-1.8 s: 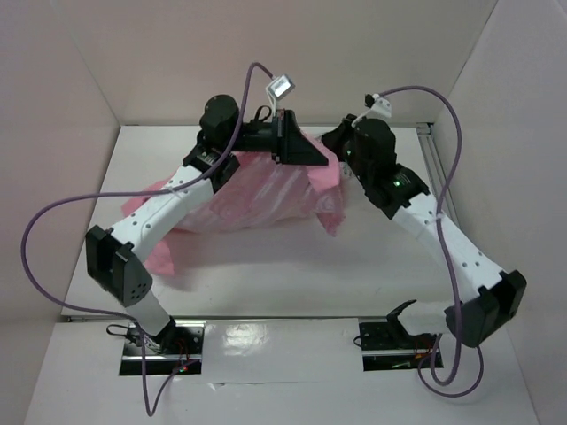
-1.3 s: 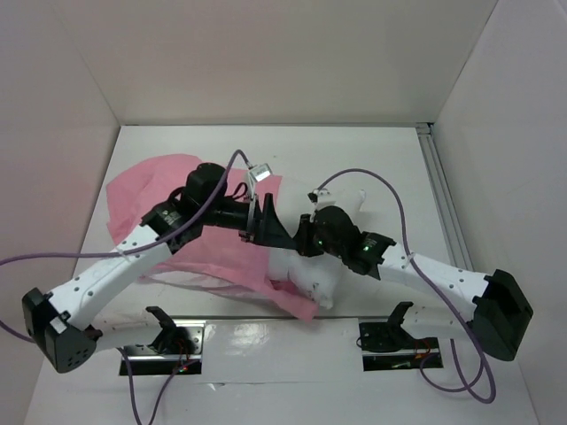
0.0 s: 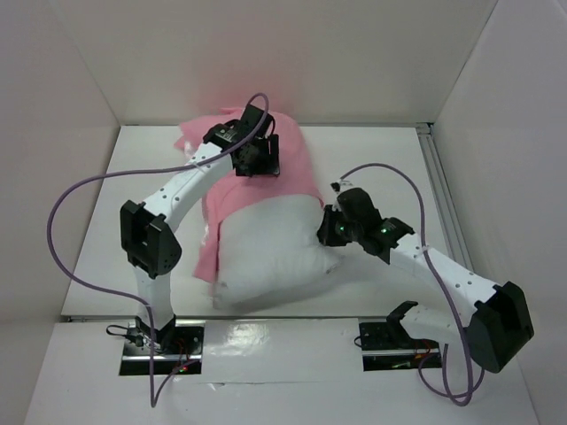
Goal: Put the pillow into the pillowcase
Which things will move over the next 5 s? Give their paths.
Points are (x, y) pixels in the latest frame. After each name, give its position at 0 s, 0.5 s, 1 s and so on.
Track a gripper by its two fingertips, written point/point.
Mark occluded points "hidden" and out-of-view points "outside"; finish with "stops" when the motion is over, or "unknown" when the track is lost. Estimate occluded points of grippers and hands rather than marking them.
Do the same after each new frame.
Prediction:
white pillow: (264, 208) (259, 200) (254, 192) (249, 185) (249, 183) (255, 188) (278, 196) (302, 186) (348, 193) (354, 200) (355, 205)
pink pillowcase: (251, 174) (254, 169) (257, 164) (260, 160) (261, 158) (268, 161) (293, 171) (326, 169) (383, 185) (381, 197) (379, 203)
robot's left gripper: (255, 176)/(277, 175) (249, 206)/(279, 210) (266, 249)/(294, 259) (245, 211)/(245, 211) (240, 196)/(240, 196) (238, 167)/(238, 167) (277, 227)/(277, 227) (265, 185)/(265, 185) (295, 212)/(296, 212) (241, 184)/(266, 179) (262, 202)/(279, 198)
robot's right gripper: (316, 237)/(316, 237) (309, 213)/(331, 216) (326, 218)/(346, 226) (307, 229)/(326, 234) (282, 222)/(301, 228) (274, 169)/(274, 169) (307, 244)/(307, 244) (310, 210)/(310, 210) (332, 246)/(332, 246) (326, 211)/(352, 216) (349, 205)/(358, 208)

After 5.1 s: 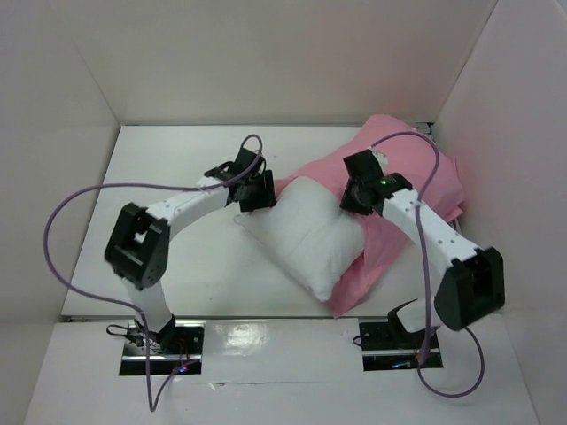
white pillow: (354, 206) (324, 192) (324, 192) (326, 184) (308, 180) (273, 183) (251, 196) (248, 196) (245, 196) (243, 197) (238, 195)
pink pillowcase: (379, 203) (336, 169) (334, 168) (332, 167) (300, 177) (252, 178) (214, 184) stops
robot's left gripper: (261, 210)/(278, 207) (234, 239)/(257, 234) (223, 224)/(246, 216) (266, 217)/(266, 217) (278, 213)/(278, 213) (270, 241)/(270, 241) (242, 229)/(259, 230) (236, 191)/(262, 192) (243, 178)/(256, 180) (249, 173)/(249, 173) (293, 156)/(293, 156)
robot's right gripper: (344, 205)/(353, 208) (325, 176)/(355, 182) (285, 192)/(317, 192) (316, 202)/(316, 202) (315, 140)/(315, 140) (306, 155)/(306, 155) (271, 195)/(297, 194) (336, 199)/(362, 211) (318, 223)/(337, 239) (307, 225)/(323, 238) (298, 179)/(298, 179)

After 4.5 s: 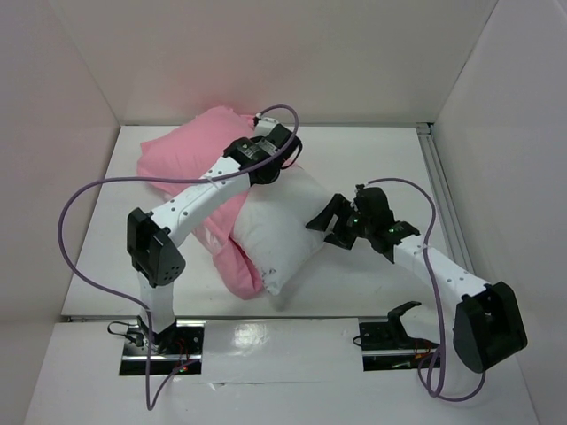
white pillow: (243, 197) (238, 195) (233, 193) (226, 200) (221, 209) (221, 208) (221, 208) (221, 207) (219, 195) (211, 217) (211, 222)
pink pillowcase: (214, 184) (215, 187) (216, 189) (210, 199) (201, 211) (204, 211) (204, 211) (203, 210) (197, 197) (188, 219) (201, 227)
robot's left gripper: (249, 173)/(249, 173) (293, 156)/(293, 156) (306, 195)/(306, 195) (298, 180)/(298, 180) (259, 219)/(282, 222) (275, 157)/(295, 157) (285, 166)/(302, 170) (289, 165)/(289, 165) (306, 144)/(306, 144) (310, 161)/(310, 161) (321, 146)/(321, 146)
robot's right gripper: (307, 226)/(323, 238) (298, 179)/(298, 179) (289, 216)/(289, 216) (303, 187)/(303, 187) (304, 201)/(321, 209) (330, 188)/(349, 200) (322, 196)/(333, 206) (320, 199)/(320, 199) (305, 176)/(305, 176) (280, 204)/(280, 204) (292, 180)/(292, 180)

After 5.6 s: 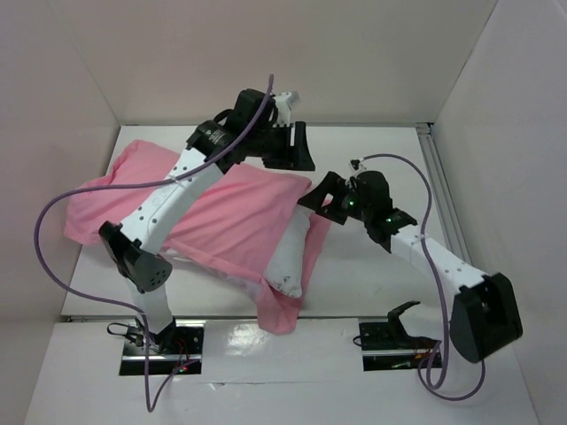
white pillow: (206, 218) (206, 215) (206, 215) (205, 213) (201, 194) (195, 223) (196, 228) (197, 229) (194, 227) (178, 202) (180, 208)
pink pillowcase: (197, 221) (195, 219) (195, 219) (197, 217) (203, 201) (189, 226) (189, 232) (189, 233) (188, 231) (186, 210) (183, 217)
robot's left gripper: (297, 167)/(315, 168) (253, 250)/(277, 257) (252, 253)/(270, 256) (253, 256)/(253, 256) (280, 233)/(280, 233) (289, 265)/(289, 265) (282, 226)/(308, 232) (288, 221)/(315, 232) (282, 227)/(282, 227) (244, 168)/(244, 168) (247, 183)/(247, 183)
robot's right gripper: (299, 201)/(316, 210) (306, 234)/(325, 243) (286, 252)/(306, 259) (290, 253)/(294, 255) (278, 201)/(278, 201) (284, 249)/(284, 249) (303, 222)/(327, 228) (354, 221)/(382, 234) (359, 225)/(385, 239) (332, 216)/(356, 225) (274, 221)/(298, 223)

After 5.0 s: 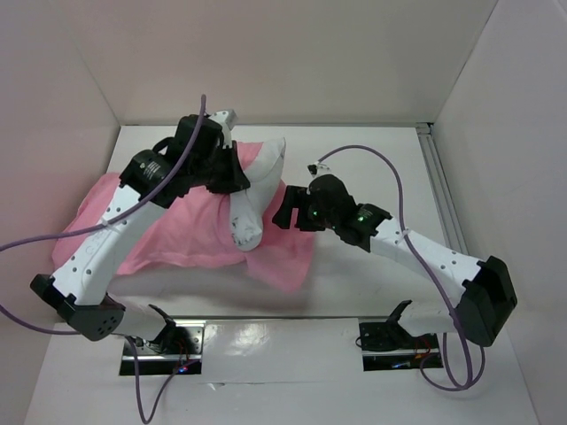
white pillow: (181, 208) (177, 207) (184, 204) (212, 200) (189, 197) (188, 199) (188, 200) (188, 199) (189, 199) (194, 202) (203, 202)
pink pillowcase: (183, 218) (181, 217) (182, 214) (219, 211) (197, 208) (195, 207) (193, 209) (194, 207) (193, 206) (196, 206) (203, 206)
robot's left gripper: (247, 183)/(247, 183) (243, 181)/(243, 181) (240, 179)/(240, 179) (245, 196)/(245, 196) (233, 198)/(233, 198) (246, 220)/(246, 220) (250, 222)/(250, 222) (244, 220)/(244, 220) (242, 223)/(242, 223) (258, 239)/(258, 239) (273, 188)/(295, 194)
robot's right gripper: (274, 219)/(298, 220) (249, 229)/(273, 229) (269, 221)/(269, 221) (297, 217)/(297, 217) (318, 229)/(318, 229) (317, 225)/(327, 227) (284, 238)/(310, 238) (308, 239)/(308, 239) (314, 211)/(314, 211) (322, 189)/(322, 189) (321, 179)/(321, 179)

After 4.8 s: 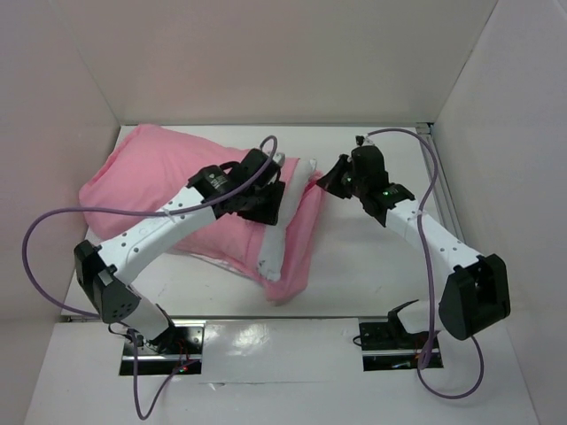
white pillow: (199, 202) (211, 203) (222, 204) (227, 205) (233, 202) (228, 202) (227, 201) (229, 203) (231, 204) stops
pink pillowcase: (198, 205) (213, 206) (224, 206) (228, 207) (236, 203) (231, 204) (229, 203) (231, 205) (233, 205) stops
robot's left gripper: (260, 216)/(277, 220) (289, 178)/(314, 186) (304, 195)/(304, 195) (305, 216)/(305, 216) (310, 229)/(310, 229) (302, 225)/(302, 225) (301, 226)/(301, 226) (298, 229)/(298, 229) (304, 229)/(304, 229) (309, 230)/(309, 230) (311, 234)/(311, 234)
robot's right gripper: (319, 182)/(319, 182) (323, 177)/(323, 177) (339, 187)/(339, 187) (343, 182)/(343, 182) (355, 137)/(355, 137) (345, 204)/(360, 213) (325, 231)/(345, 237) (343, 225)/(343, 225) (339, 200)/(339, 200) (334, 192)/(334, 192) (331, 183)/(331, 183)

